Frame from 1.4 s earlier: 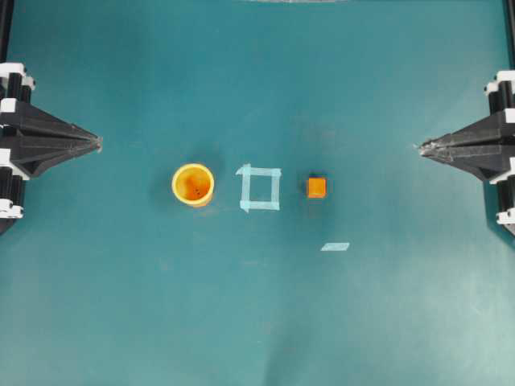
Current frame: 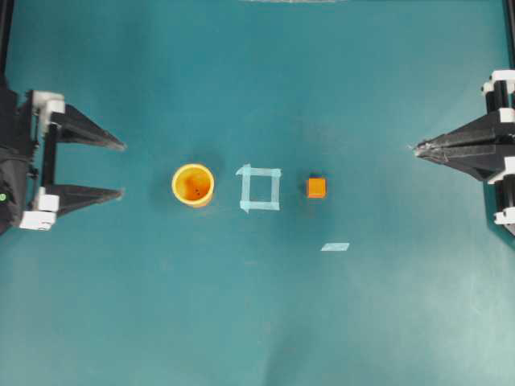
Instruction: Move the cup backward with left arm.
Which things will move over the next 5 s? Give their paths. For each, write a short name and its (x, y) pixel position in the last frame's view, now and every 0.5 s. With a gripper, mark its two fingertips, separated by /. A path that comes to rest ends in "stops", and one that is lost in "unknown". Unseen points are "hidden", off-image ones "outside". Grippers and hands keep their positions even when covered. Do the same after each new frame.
orange plastic cup: (193, 185) (193, 185) (193, 185) (193, 185) (195, 185) (197, 190) (200, 194) (205, 175) (208, 135) (207, 91) (205, 51)
robot's left gripper: (128, 143)/(124, 200) (157, 162)/(154, 214) (173, 168)/(171, 217) (188, 163)/(188, 211) (201, 164)/(201, 212) (211, 172)/(210, 219) (215, 179)/(213, 220) (218, 162)/(219, 201) (219, 117)/(226, 155) (213, 69)/(226, 104) (212, 36)/(230, 68)

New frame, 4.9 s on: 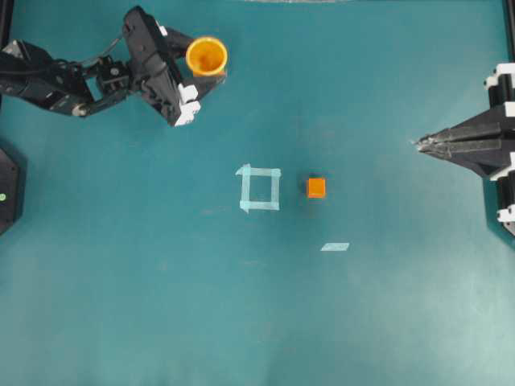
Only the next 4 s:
orange plastic cup: (206, 57) (201, 28) stops
robot's left gripper: (212, 42)/(229, 75) (206, 13)/(226, 44) stops

